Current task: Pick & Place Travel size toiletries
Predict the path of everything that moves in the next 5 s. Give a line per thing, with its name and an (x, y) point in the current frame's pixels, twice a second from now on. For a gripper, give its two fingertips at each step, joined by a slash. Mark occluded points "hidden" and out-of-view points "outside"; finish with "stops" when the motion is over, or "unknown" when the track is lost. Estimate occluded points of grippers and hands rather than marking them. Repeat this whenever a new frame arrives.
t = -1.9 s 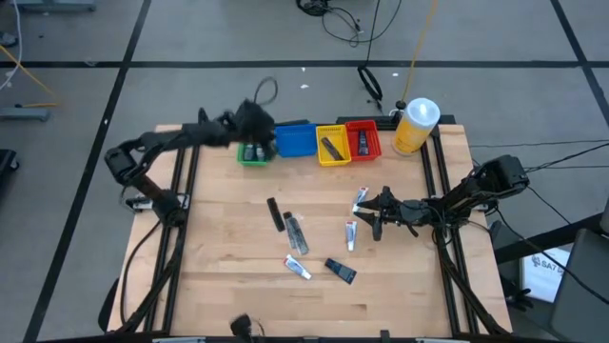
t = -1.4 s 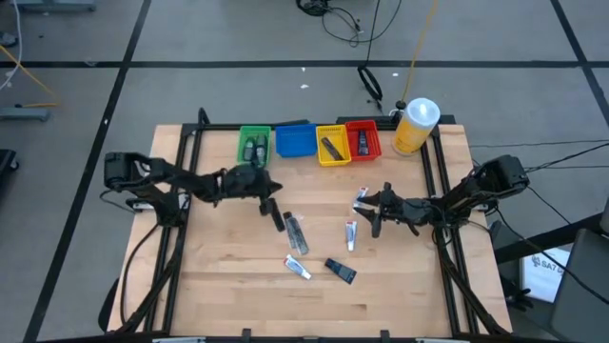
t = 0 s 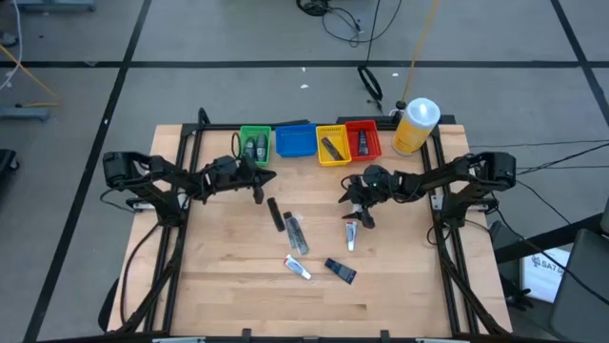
white toothpaste tube: (350, 235) (350, 235) (350, 235) (350, 235) (349, 232) (349, 229) (350, 225) (352, 220) (352, 218) (352, 215) (332, 187)
robot's right gripper: (340, 217)/(337, 203) (335, 219)/(331, 206) (343, 218)/(338, 204) (347, 243)/(337, 230) (346, 241)/(339, 232) (342, 236)/(340, 233) (335, 222)/(334, 221) (348, 232)/(341, 221) (347, 224)/(346, 210) (352, 223)/(355, 212) (330, 190)/(330, 189)

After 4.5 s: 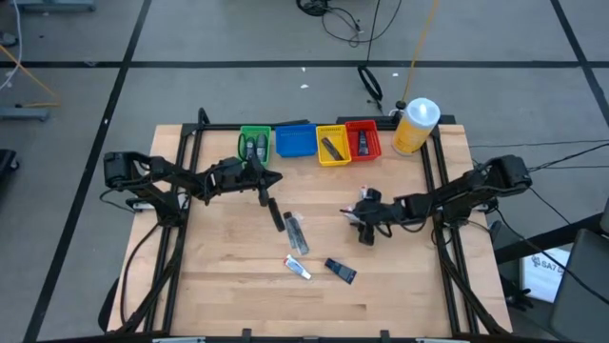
white toothpaste tube: (352, 215) (332, 187) (311, 159) (296, 138) (297, 146) stops
white toothpaste tube: (365, 198) (366, 198) (366, 198) (366, 198) (366, 198) (366, 198) (365, 198) (362, 198) (350, 206) (343, 200) (340, 199)
robot's left gripper: (283, 175)/(284, 177) (283, 176)/(284, 177) (282, 180)/(283, 181) (282, 184)/(282, 186) (282, 185)/(283, 187) (282, 187)/(283, 188) (281, 184)/(282, 185) (281, 177)/(282, 178) (303, 177)/(304, 180) (326, 191)/(327, 199) (339, 194)/(341, 206)
robot's right gripper: (352, 223)/(355, 212) (330, 190)/(330, 189) (295, 151)/(295, 150) (293, 134)/(294, 133) (294, 137)/(296, 131) (329, 173)/(331, 165) (366, 204)/(371, 199) (362, 207)/(368, 195) (352, 211)/(354, 202) (344, 203)/(345, 200) (342, 201)/(342, 197)

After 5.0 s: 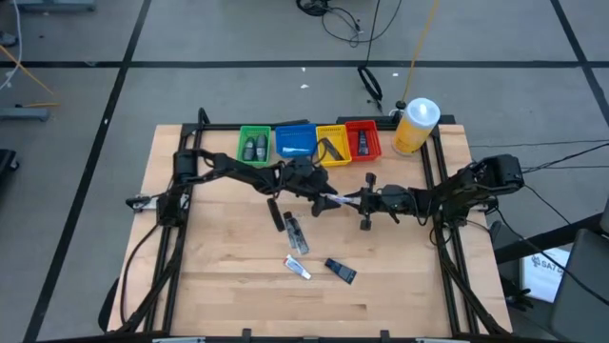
white toothpaste tube: (340, 199) (339, 199) (338, 199) (317, 169) (296, 138) stops
robot's left gripper: (339, 194)/(341, 206) (341, 198)/(342, 202) (341, 201)/(341, 202) (327, 188)/(327, 189) (294, 135)/(294, 135) (300, 138)/(300, 139) (301, 141)/(302, 143) (296, 137)/(298, 145) (297, 155)/(298, 162) (305, 199)/(305, 205) (306, 208)/(306, 214)
robot's right gripper: (342, 201)/(342, 197) (342, 201)/(342, 197) (342, 204)/(343, 198) (343, 209)/(345, 194) (344, 207)/(347, 193) (343, 205)/(346, 191) (344, 205)/(346, 191) (344, 205)/(346, 191) (344, 205)/(347, 192) (343, 217)/(344, 202) (345, 262)/(343, 247)

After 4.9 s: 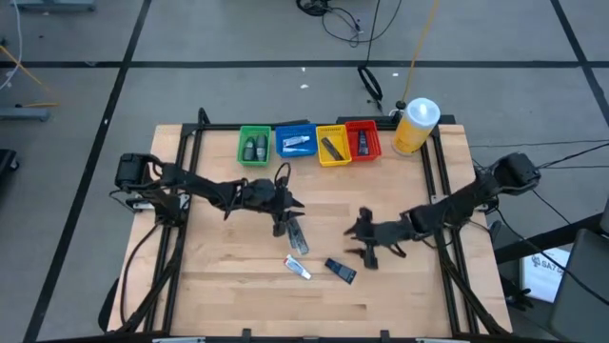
dark gray tube: (341, 271) (341, 271) (341, 269) (340, 258) (339, 177) hidden hidden hidden hidden (357, 143) (357, 143)
robot's left gripper: (306, 208)/(306, 214) (306, 210)/(306, 216) (305, 212)/(305, 219) (304, 214)/(304, 220) (304, 202)/(305, 209) (301, 190)/(303, 197) (298, 192)/(300, 198) (298, 193)/(300, 199) (297, 190)/(299, 195) (286, 198)/(284, 204) (297, 234)/(289, 250)
robot's right gripper: (344, 251)/(343, 236) (342, 271)/(340, 252) (334, 280)/(333, 262) (334, 260)/(335, 252) (336, 175)/(338, 172) (354, 128)/(357, 126) (357, 134)/(359, 133) (355, 137)/(360, 135) (342, 143)/(349, 136) (336, 191)/(340, 181) (340, 194)/(344, 185)

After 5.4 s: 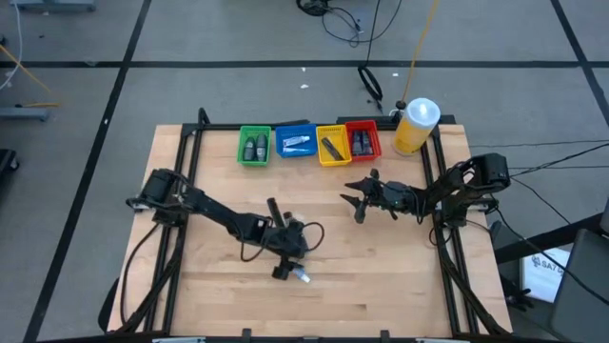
white toothpaste tube: (298, 272) (289, 276) (287, 279) (289, 269) (294, 213) (299, 154) (300, 140) stops
comb in clear wrapper: (298, 234) (299, 234) (299, 234) (299, 234) (299, 234) (299, 234) (299, 234) (299, 234) (299, 234) (299, 234) (310, 231)
robot's left gripper: (308, 253)/(304, 267) (303, 251)/(299, 264) (291, 273)/(284, 286) (294, 271)/(289, 280) (300, 229)/(299, 234) (305, 139)/(306, 142) (307, 136)/(307, 140) (306, 136)/(306, 143) (301, 133)/(301, 145) (296, 204)/(295, 213) (309, 232)/(309, 233)

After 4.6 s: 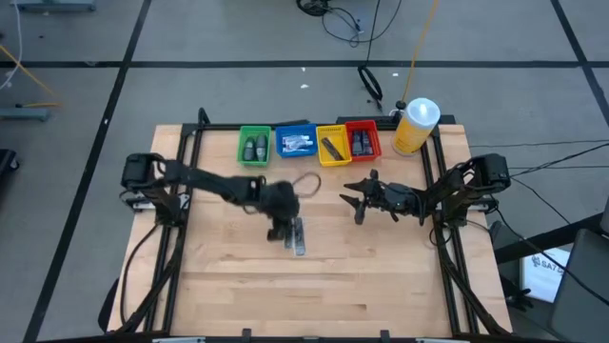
comb in clear wrapper: (299, 234) (312, 230) (321, 228) (321, 228) (321, 228) (321, 228) (323, 227) (321, 226) (318, 232) (318, 232) hidden
robot's left gripper: (297, 217)/(296, 224) (318, 228)/(318, 228) (332, 202)/(332, 202) (323, 204)/(323, 204) (322, 206)/(322, 207) (324, 212)/(324, 212) (323, 212)/(323, 212) (323, 214)/(323, 215) (326, 217)/(326, 217) (314, 246)/(314, 246) (318, 232)/(318, 232)
robot's right gripper: (339, 193)/(342, 185) (339, 192)/(342, 184) (334, 222)/(333, 212) (332, 246)/(327, 232) (331, 244)/(324, 232) (328, 242)/(321, 230) (327, 242)/(320, 230) (322, 233)/(316, 223) (332, 235)/(329, 221) (327, 225)/(328, 213) (320, 223)/(322, 212)

